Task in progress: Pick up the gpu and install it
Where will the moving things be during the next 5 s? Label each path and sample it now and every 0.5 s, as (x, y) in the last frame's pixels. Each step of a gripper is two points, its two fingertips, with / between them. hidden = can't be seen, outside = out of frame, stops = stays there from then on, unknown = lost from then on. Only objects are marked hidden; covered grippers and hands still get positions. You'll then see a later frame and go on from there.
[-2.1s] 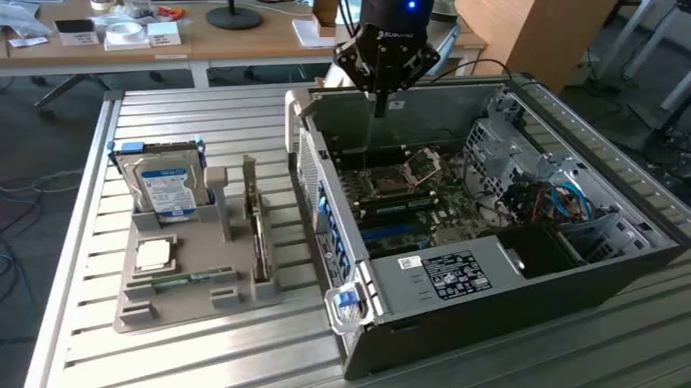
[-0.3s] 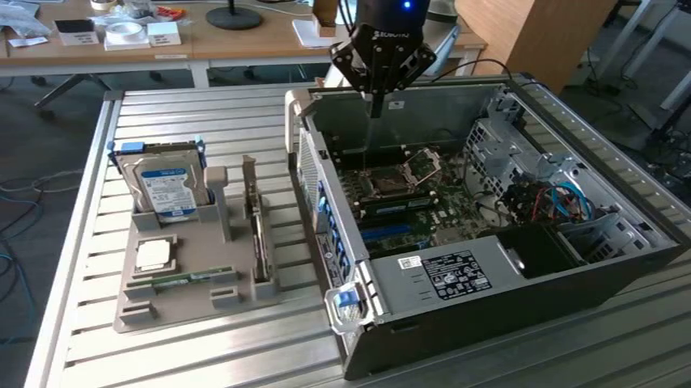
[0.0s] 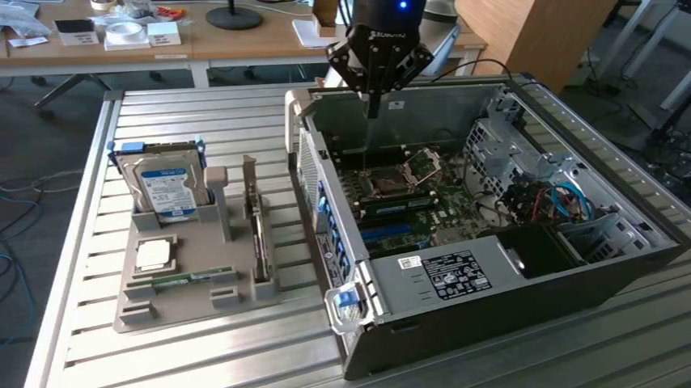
gripper: (370, 114)/(369, 114) (363, 115)/(363, 115) (356, 115)/(355, 115) (345, 115)/(345, 115) (333, 116)/(333, 116) (321, 117)/(320, 117) (308, 118)/(308, 118) (297, 119)/(296, 119) (285, 119)/(285, 119) (273, 120)/(272, 120) (261, 121)/(260, 121)

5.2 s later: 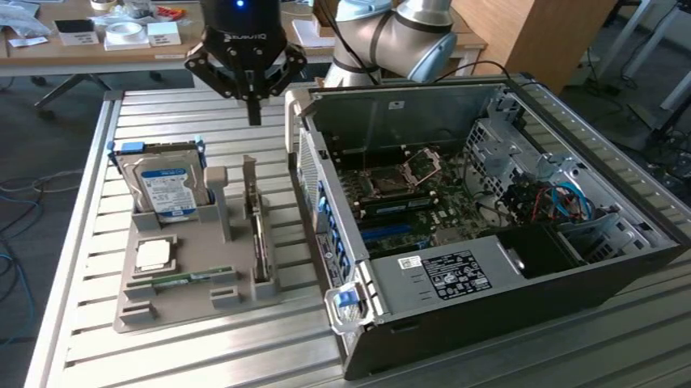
gripper: (256, 122)/(255, 122) (249, 122)/(248, 122) (248, 124)/(247, 124) (245, 129)/(244, 129) (244, 134)/(243, 134) (244, 140)/(243, 140) (245, 146)/(244, 146) (245, 151)/(244, 151) (244, 156)/(243, 156) stops

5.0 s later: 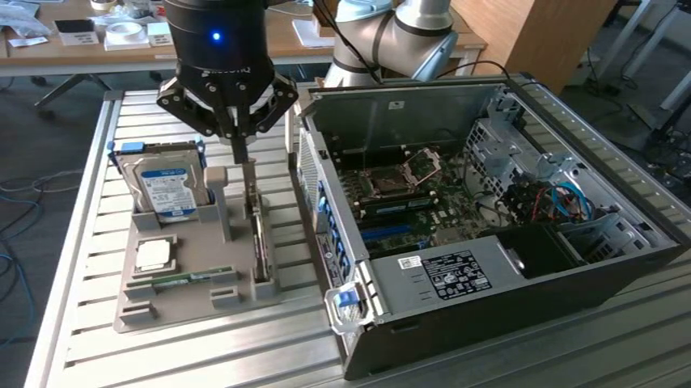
gripper: (242, 159)/(241, 159) (242, 160)/(241, 160) (242, 161)/(241, 161) (242, 161)/(241, 161) (242, 161)/(241, 161) (245, 161)/(238, 161) (253, 160)/(230, 162) (256, 159)/(227, 162) (256, 164)/(228, 167) (257, 170)/(229, 172) (258, 176)/(230, 178)

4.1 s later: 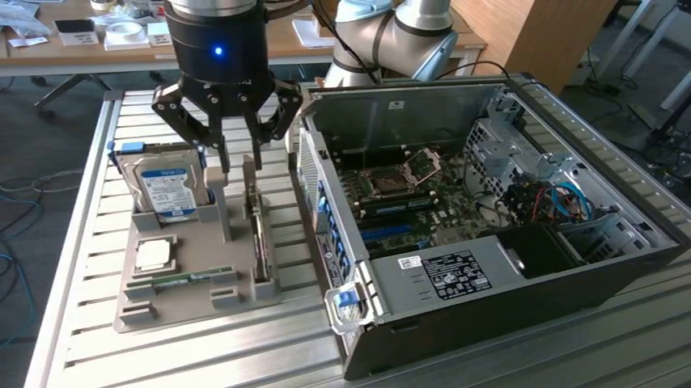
gripper: (257, 166)/(228, 168) (257, 171)/(229, 174) (258, 177)/(230, 179) (258, 182)/(231, 185) (259, 187)/(232, 190) (260, 192)/(233, 195) (260, 197)/(234, 200) (261, 202)/(235, 204) (261, 206)/(236, 209) (265, 209)/(240, 212) (266, 212)/(241, 215)

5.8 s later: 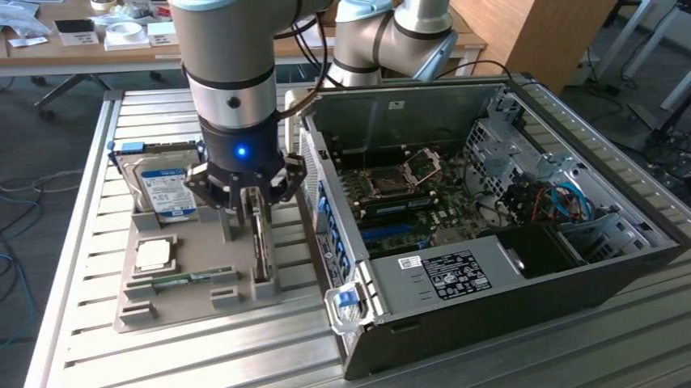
gripper: (267, 219)/(243, 222) (267, 220)/(243, 223) (268, 223)/(244, 225) (268, 225)/(244, 228) (268, 227)/(245, 230) (268, 230)/(245, 232) stops

